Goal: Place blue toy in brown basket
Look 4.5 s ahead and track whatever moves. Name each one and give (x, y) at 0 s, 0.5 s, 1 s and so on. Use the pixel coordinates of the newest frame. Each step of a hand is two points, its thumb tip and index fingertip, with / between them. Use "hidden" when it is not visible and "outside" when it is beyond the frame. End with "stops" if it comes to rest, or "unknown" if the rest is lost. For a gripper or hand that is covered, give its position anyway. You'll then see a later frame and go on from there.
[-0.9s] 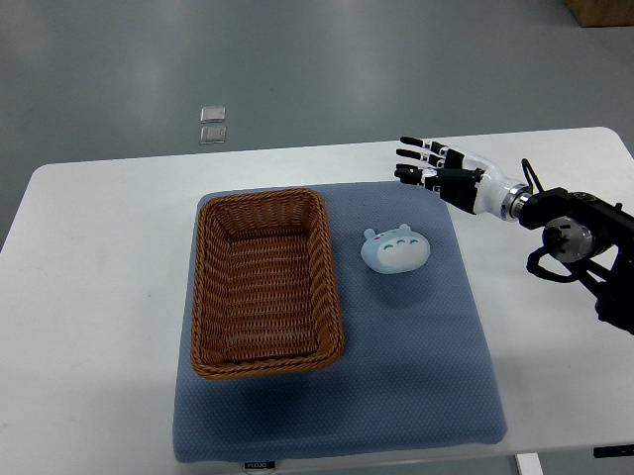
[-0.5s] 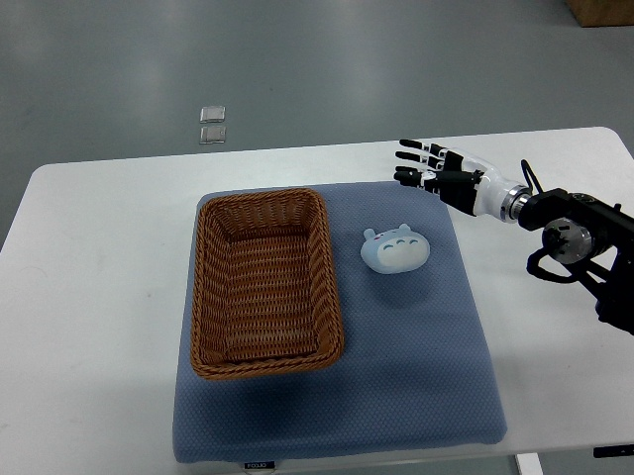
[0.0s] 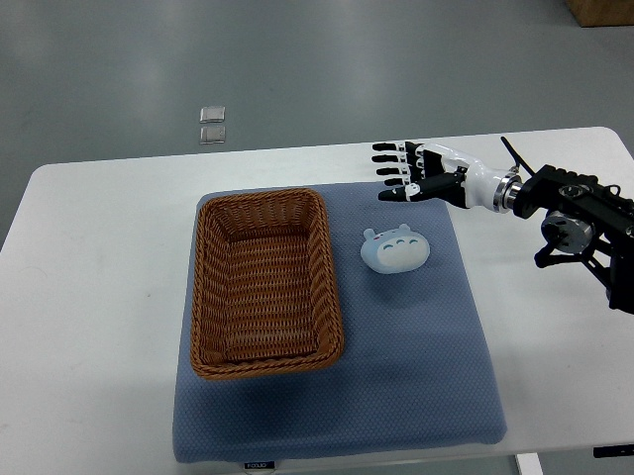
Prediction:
light blue plush toy: (395, 250) (395, 250) (394, 250) (392, 250) (362, 250) (289, 250) (245, 256) (246, 276) (251, 293) (255, 293)
five-fingered robot hand: (379, 196)/(385, 182) (409, 246)/(382, 195) (401, 248)/(380, 210) (394, 250)/(378, 225) (360, 251)/(347, 232) (287, 249)/(272, 229) (254, 255)/(234, 221) (289, 234)/(277, 190) (339, 175)/(347, 165) (371, 160)/(376, 176)

